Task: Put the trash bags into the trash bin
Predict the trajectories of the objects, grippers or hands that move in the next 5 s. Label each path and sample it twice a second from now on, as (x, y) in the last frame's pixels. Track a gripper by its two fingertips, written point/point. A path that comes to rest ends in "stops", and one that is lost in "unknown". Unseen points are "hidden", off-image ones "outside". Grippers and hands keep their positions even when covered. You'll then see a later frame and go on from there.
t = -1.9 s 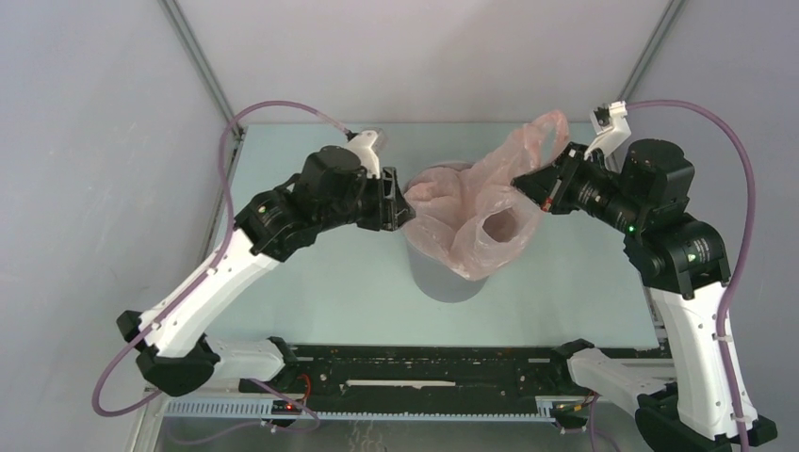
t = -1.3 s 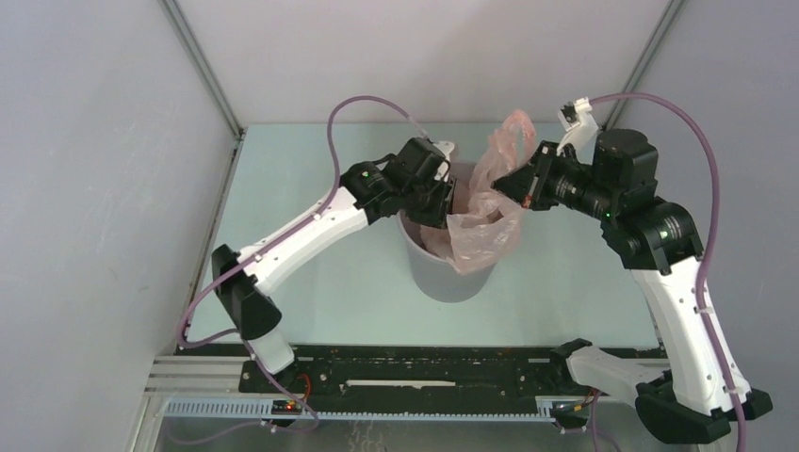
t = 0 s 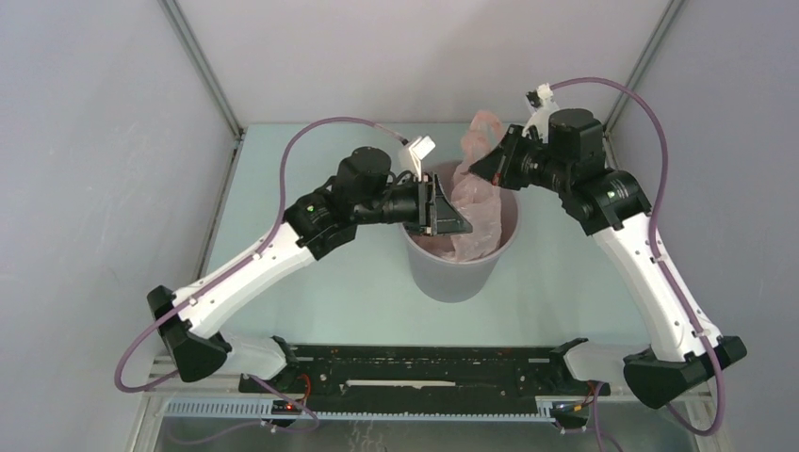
robot's left gripper: (463, 226)/(470, 227) (441, 225)/(454, 227) (422, 214)/(442, 221) (478, 201)/(490, 187) (489, 178)/(494, 172) (490, 183)/(490, 183) (476, 193)/(476, 193) (476, 193)/(476, 193) (471, 193)/(471, 193) (376, 181)/(376, 181) (356, 184)/(356, 184)
robot's right gripper: (472, 168)/(472, 168) (471, 190)/(471, 190) (469, 203)/(469, 203) (475, 213)/(475, 213) (475, 216)/(475, 216) (471, 219)/(471, 219) (495, 230)/(522, 227) (503, 185)/(532, 188) (497, 176)/(497, 176) (549, 215)/(549, 215) (564, 220)/(564, 220)

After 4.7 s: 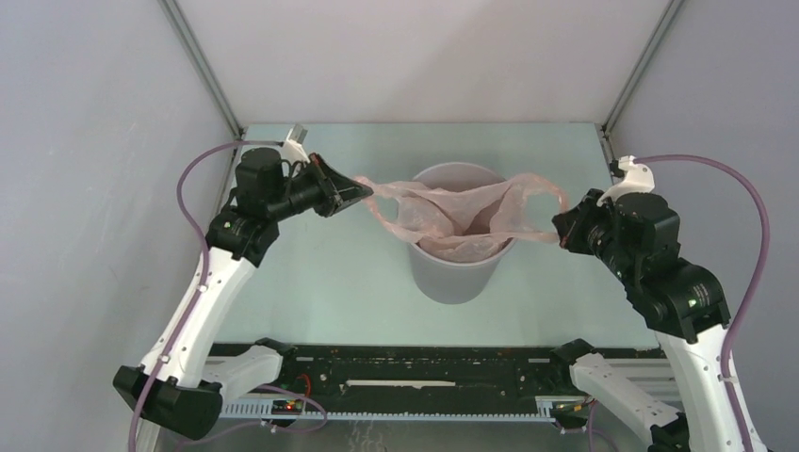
pink plastic trash bag: (461, 217) (454, 214) (457, 215) (461, 216) (461, 216) (463, 215) (464, 220) (463, 234) stops
robot's left gripper: (370, 190)/(370, 190) (356, 177)/(356, 177) (350, 186)/(354, 182) (367, 219)/(390, 205) (392, 214)/(412, 205) (405, 190)/(405, 190) (382, 217)/(382, 217) (377, 248)/(377, 248) (381, 243)/(391, 237) (354, 249)/(378, 244) (331, 200)/(361, 207)
robot's right gripper: (557, 217)/(557, 217) (558, 221)/(558, 221) (565, 223)/(566, 223) (531, 214)/(564, 231) (518, 225)/(531, 244) (519, 226)/(519, 226) (535, 249)/(535, 249) (536, 275)/(536, 275) (531, 253)/(543, 259) (535, 276)/(562, 283) (558, 252)/(593, 240)

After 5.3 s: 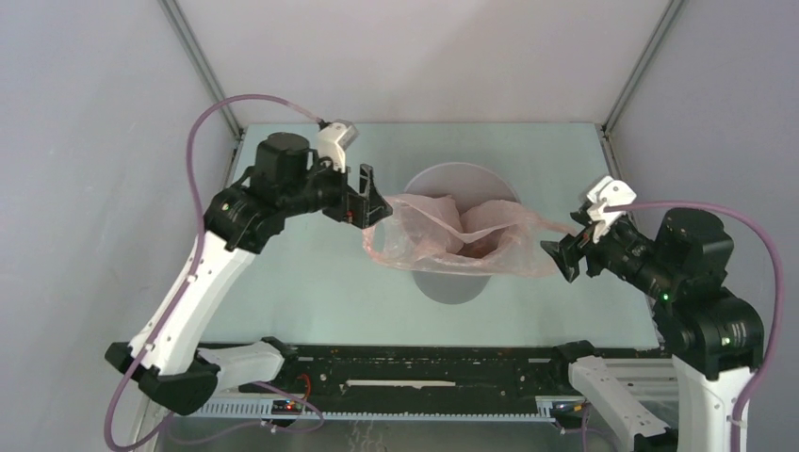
pink plastic trash bag: (464, 235) (464, 235) (462, 231) (460, 222) (460, 216) (460, 216) (458, 217) (458, 218) (456, 224) (454, 230) (453, 231)
robot's left gripper: (360, 196)/(391, 209) (365, 198)/(386, 205) (375, 195)/(378, 196) (383, 193)/(383, 193) (391, 195)/(391, 195) (393, 220)/(393, 220) (375, 239)/(393, 232) (374, 252)/(392, 241) (399, 270)/(399, 270) (402, 284)/(402, 284) (405, 286)/(407, 285)
robot's right gripper: (542, 240)/(569, 213) (527, 222)/(542, 202) (530, 203)/(530, 203) (526, 175)/(526, 175) (515, 167)/(515, 167) (506, 189)/(506, 189) (516, 201)/(541, 208) (520, 227)/(545, 238) (516, 265)/(516, 265) (505, 269)/(507, 270) (537, 224)/(567, 235)

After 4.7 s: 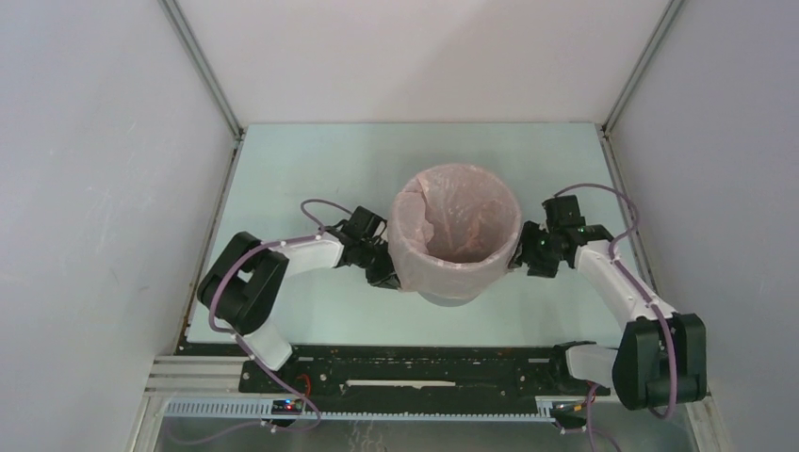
grey trash bin: (456, 235) (456, 235) (456, 235) (455, 231) (456, 231) (457, 231) (456, 229) (451, 219) stops
robot's left gripper: (406, 288)/(406, 288) (405, 288)/(407, 287) (406, 288)/(409, 287) (410, 292)/(413, 291) (407, 291)/(412, 290) (405, 296)/(412, 294) (403, 296)/(411, 295) (395, 296)/(407, 294) (382, 288)/(406, 288) (376, 286)/(400, 287) (375, 289)/(396, 289)
robot's right gripper: (511, 265)/(528, 272) (529, 178)/(565, 183) (444, 232)/(461, 228) (414, 216)/(437, 214) (432, 228)/(459, 223) (427, 254)/(452, 249) (433, 244)/(460, 237) (423, 249)/(449, 243) (429, 247)/(457, 240) (431, 232)/(460, 225) (436, 220)/(466, 214)

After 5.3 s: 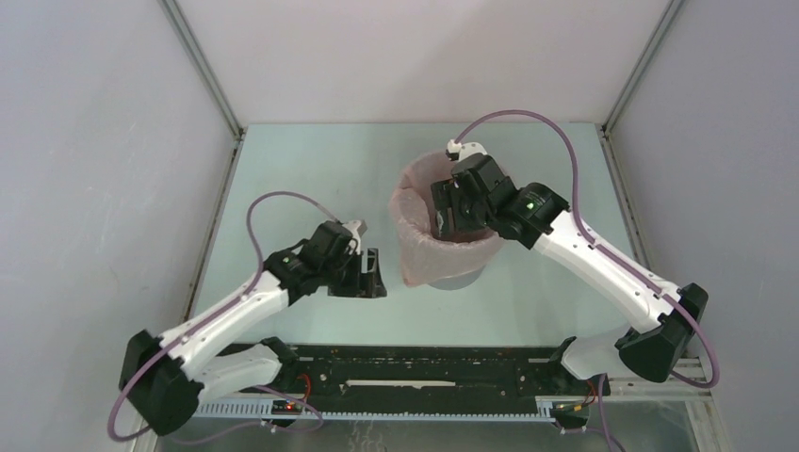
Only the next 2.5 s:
pink plastic trash bag: (449, 216) (450, 215) (451, 215) (486, 204) (550, 180) (564, 175)
grey trash bin: (453, 220) (453, 220) (453, 220) (488, 209) (550, 183) (564, 177)
robot's left gripper: (359, 291)/(384, 292) (346, 281)/(373, 275) (362, 270)/(385, 258) (413, 259)/(433, 245) (503, 226)/(519, 211) (447, 246)/(466, 231)
robot's right gripper: (438, 222)/(469, 214) (406, 220)/(435, 206) (443, 197)/(477, 186) (564, 211)/(598, 214) (580, 225)/(611, 235) (570, 220)/(603, 223)

